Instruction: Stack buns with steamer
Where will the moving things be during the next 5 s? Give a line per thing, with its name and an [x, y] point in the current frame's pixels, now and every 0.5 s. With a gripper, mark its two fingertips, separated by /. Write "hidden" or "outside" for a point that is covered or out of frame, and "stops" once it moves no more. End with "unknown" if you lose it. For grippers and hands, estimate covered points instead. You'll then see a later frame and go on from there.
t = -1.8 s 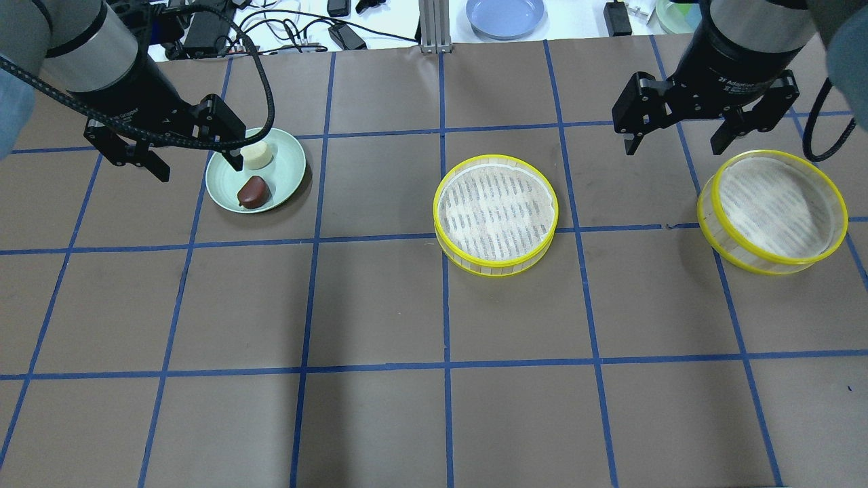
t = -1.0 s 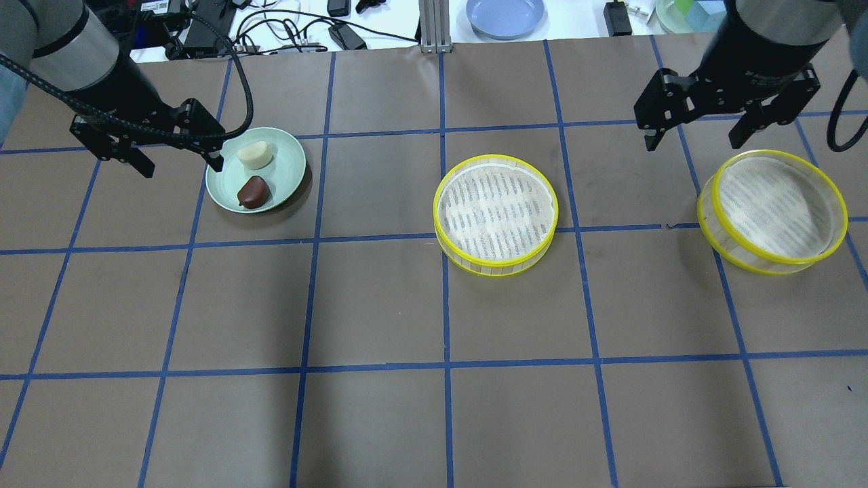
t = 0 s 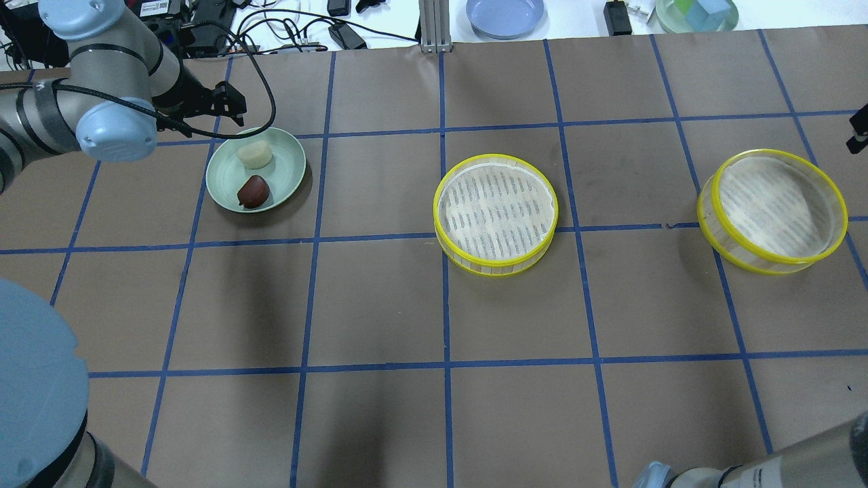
white bun: [255, 153] [255, 153] [255, 153] [246, 143] [259, 126] [299, 121] [418, 155] [470, 183] [468, 206] [468, 209] hidden
yellow-rimmed steamer tray: [773, 211] [773, 211] [773, 211] [773, 211] [780, 215] [786, 213] [784, 193] [764, 179] [730, 169] [649, 169] [585, 177]
robot's left gripper: [192, 133]/[239, 122] [216, 145]/[259, 135] [236, 164]/[274, 154] [248, 152]/[258, 150] [262, 126]/[271, 123] [362, 129]/[367, 125] [455, 166]/[460, 162] [477, 193]/[493, 176] [445, 173]/[482, 136] [323, 142]/[369, 118] [238, 157]/[288, 147]
robot's right gripper: [852, 149]/outside [846, 184]/outside [828, 204]/outside [827, 214]/[854, 213] [839, 214]/[844, 214] [850, 199]/[855, 199] [851, 182]/[856, 182] [837, 173]/[842, 172] [796, 166]/[802, 166] [699, 168]/[705, 168] [603, 181]/[608, 181]

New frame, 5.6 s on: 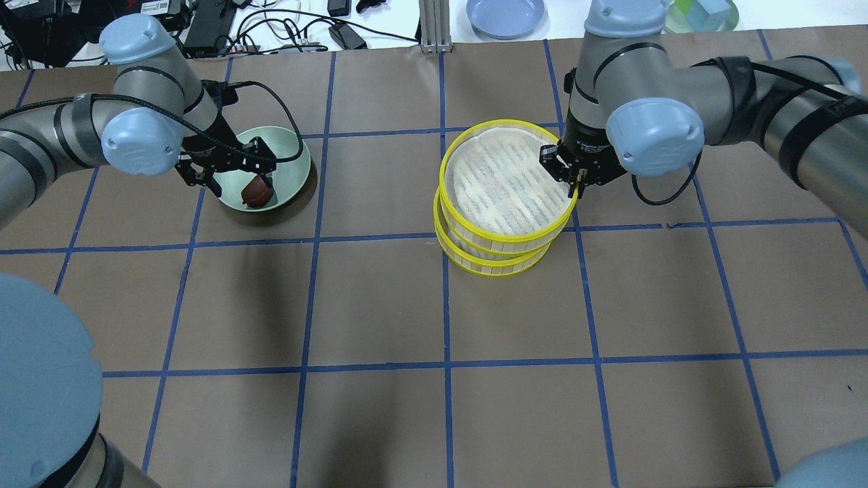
brown bun: [256, 191] [256, 191] [254, 193] [249, 175] [247, 158] [248, 146] [249, 135] [253, 132] [266, 125] [302, 125] [361, 158]
robot's left gripper: [224, 199]/[270, 190] [231, 200]/[275, 191] [242, 199]/[269, 193] [247, 180]/[253, 179] [242, 151]/[247, 149] [243, 135]/[248, 134] [247, 134]/[252, 132] [250, 133]/[255, 131] [262, 125]/[267, 123] [331, 117]/[335, 113] [422, 136]/[426, 132]
robot's right gripper: [570, 200]/[575, 200] [565, 206]/[570, 206] [564, 205]/[568, 206] [564, 200]/[569, 201] [556, 204]/[561, 205] [556, 205]/[561, 206] [558, 207]/[563, 208] [560, 208]/[567, 209] [553, 199]/[579, 203] [581, 151]/[643, 157] [620, 149]/[696, 154]

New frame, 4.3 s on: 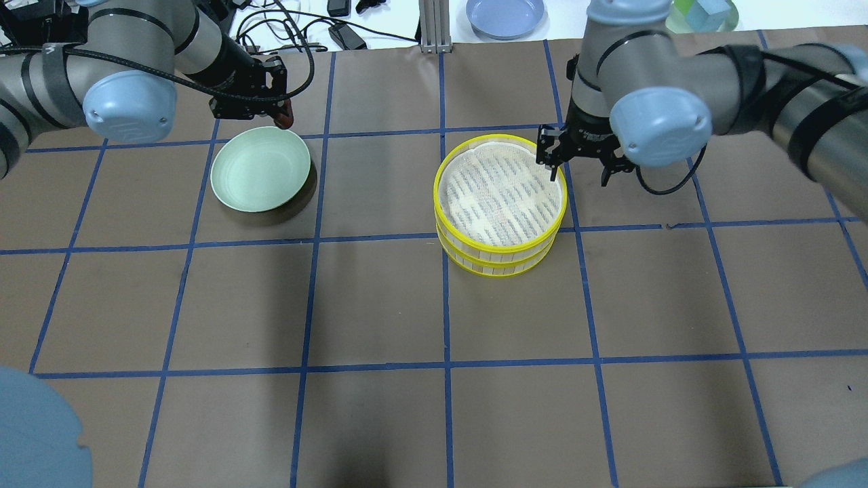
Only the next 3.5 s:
brown bun: [283, 115] [342, 147] [401, 179] [460, 212] stops
robot's left gripper: [299, 115]/[303, 112] [393, 126]/[397, 122] [464, 163]/[468, 158] [456, 198]/[487, 163] [440, 179]/[481, 138] [365, 132]/[413, 101] [259, 127]/[318, 118] [202, 129]/[268, 119]
robot's right gripper: [564, 165]/[619, 171] [612, 144]/[685, 150] [622, 143]/[699, 143] [622, 141]/[698, 139] [622, 143]/[697, 141] [621, 144]/[696, 142] [621, 137]/[697, 135] [622, 135]/[698, 132]

